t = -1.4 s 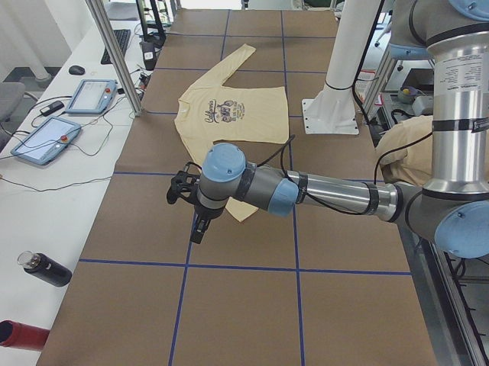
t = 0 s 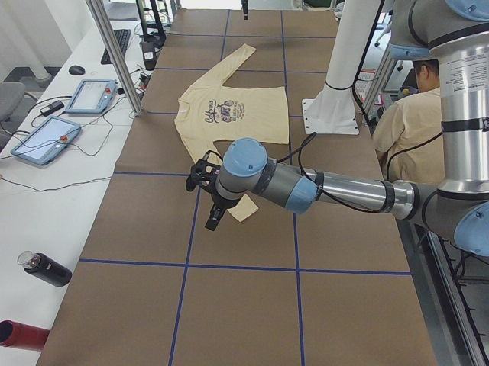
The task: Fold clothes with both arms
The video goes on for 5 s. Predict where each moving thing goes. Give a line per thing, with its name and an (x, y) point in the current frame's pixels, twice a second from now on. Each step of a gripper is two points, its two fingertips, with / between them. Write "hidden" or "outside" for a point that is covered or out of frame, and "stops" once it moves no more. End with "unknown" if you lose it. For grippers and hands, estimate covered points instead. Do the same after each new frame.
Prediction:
robot's right gripper: (246, 22)/(246, 16) (244, 34)/(245, 29) (245, 41)/(247, 35) (245, 42)/(246, 37) (245, 44)/(246, 39) (245, 46)/(246, 41) (245, 47)/(246, 43) (241, 45)/(241, 45) (224, 54)/(224, 54) (218, 78)/(218, 78) (220, 96)/(220, 96)

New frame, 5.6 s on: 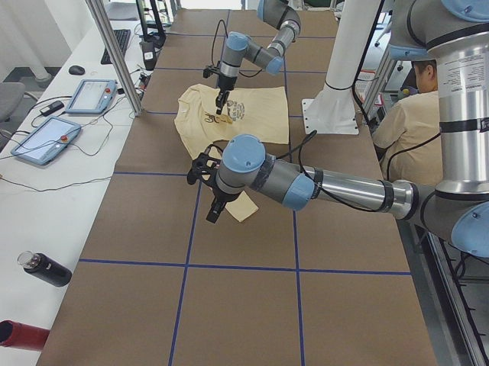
yellow long-sleeved shirt: (225, 126) (225, 126) (225, 126) (225, 126) (225, 126) (225, 126) (225, 126) (225, 126) (226, 124) (227, 119) (228, 115)
robot's left gripper: (213, 215)/(225, 191) (219, 210)/(230, 187) (225, 215)/(234, 194) (235, 223)/(242, 204) (239, 223)/(244, 206) (237, 223)/(242, 210) (239, 223)/(241, 214) (240, 216)/(240, 216) (228, 159)/(228, 159) (223, 94)/(223, 94) (222, 70)/(222, 69)
robot's right gripper: (217, 116)/(217, 116) (208, 122)/(212, 118) (204, 106)/(213, 100) (214, 80)/(222, 77) (216, 75)/(225, 71) (217, 74)/(225, 71) (217, 74)/(225, 71) (217, 74)/(225, 70) (218, 62)/(226, 59) (219, 49)/(226, 45) (222, 42)/(228, 38)

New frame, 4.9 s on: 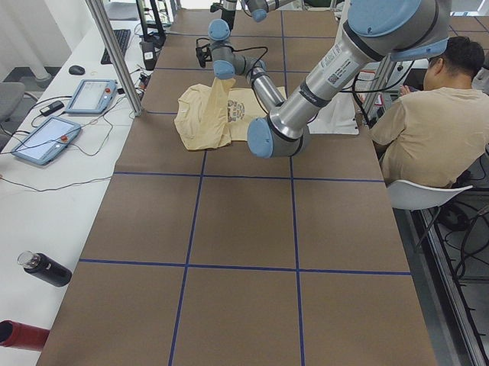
robot's left gripper: (222, 71)/(222, 71) (223, 64)/(223, 64) (226, 65)/(226, 65) (226, 65)/(224, 60) (232, 69)/(228, 54) (235, 87)/(233, 70) (234, 95)/(232, 78) (233, 96)/(232, 78) (233, 96)/(232, 79) (234, 98)/(232, 81) (252, 118)/(248, 101)
robot's right gripper: (221, 43)/(227, 39) (223, 41)/(229, 37) (223, 42)/(229, 37) (222, 42)/(228, 37) (228, 53)/(234, 49) (248, 72)/(256, 69) (274, 85)/(283, 80) (280, 88)/(288, 84) (281, 89)/(286, 86) stops

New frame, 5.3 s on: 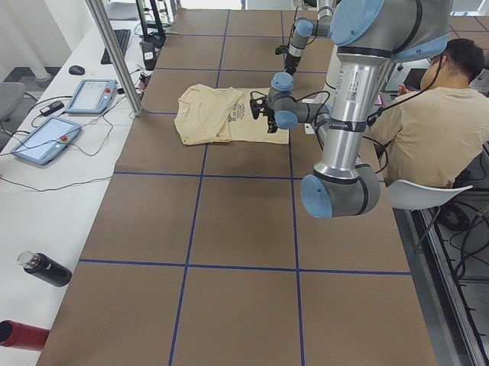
yellow long-sleeved shirt: (230, 114) (230, 114) (230, 114) (230, 114) (232, 113) (234, 112) (236, 112) (233, 113) (225, 114) (218, 114) (216, 114)
robot's left gripper: (272, 135)/(268, 120) (288, 143)/(282, 131) (290, 146)/(285, 136) (288, 145)/(286, 139) (287, 138)/(287, 138) (292, 127)/(291, 127) (298, 116)/(298, 116) (280, 116)/(280, 116) (242, 119)/(242, 119) (219, 115)/(219, 115) (202, 126)/(202, 126)
robot's right gripper: (283, 85)/(283, 85) (283, 85)/(283, 85) (283, 85)/(283, 85) (283, 85)/(283, 85) (283, 84)/(283, 84) (287, 78)/(287, 78) (291, 72)/(291, 72) (275, 70)/(275, 70) (241, 67)/(241, 67) (217, 63)/(217, 63) (204, 74)/(204, 74)

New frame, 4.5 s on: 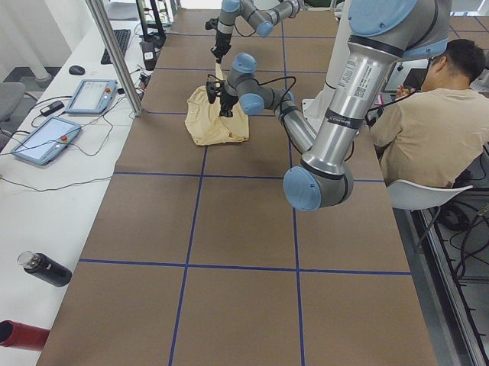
robot's left gripper: (219, 115)/(219, 115) (202, 126)/(202, 126) (193, 134)/(193, 134) (190, 138)/(190, 137) (188, 142)/(186, 134) (185, 137)/(183, 129) (185, 139)/(184, 130) stops
robot's right gripper: (216, 64)/(216, 63) (203, 75)/(204, 75) (199, 81)/(199, 81) (196, 84)/(199, 82) (190, 85)/(199, 79) (203, 77)/(214, 73) (224, 76)/(235, 75) (232, 80)/(244, 80) (236, 85)/(246, 85) (237, 87)/(244, 87) (240, 85)/(240, 85)

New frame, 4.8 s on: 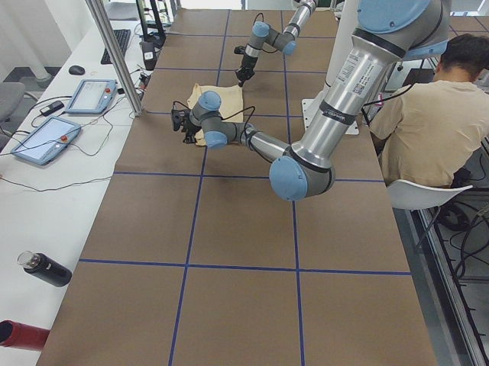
yellow long-sleeved shirt: (215, 114) (215, 114) (215, 114) (215, 114) (215, 114) (218, 113) (225, 110) (236, 107) (251, 104) (258, 102) (258, 102)
robot's left gripper: (185, 141)/(183, 132) (185, 142)/(183, 133) (186, 144)/(184, 135) (186, 144)/(184, 135) (186, 145)/(184, 135) (186, 145)/(184, 135) (186, 144)/(184, 135) (191, 138)/(190, 129) (199, 131)/(198, 121) (219, 128)/(217, 117) (247, 130)/(243, 120)
robot's right gripper: (240, 87)/(240, 87) (241, 84)/(241, 84) (241, 85)/(243, 85) (237, 85)/(245, 85) (237, 86)/(243, 86) (239, 86)/(240, 86) (245, 83)/(245, 83) (282, 86)/(282, 85) (304, 88)/(307, 85) (293, 84)/(301, 79) (266, 77)/(276, 75)

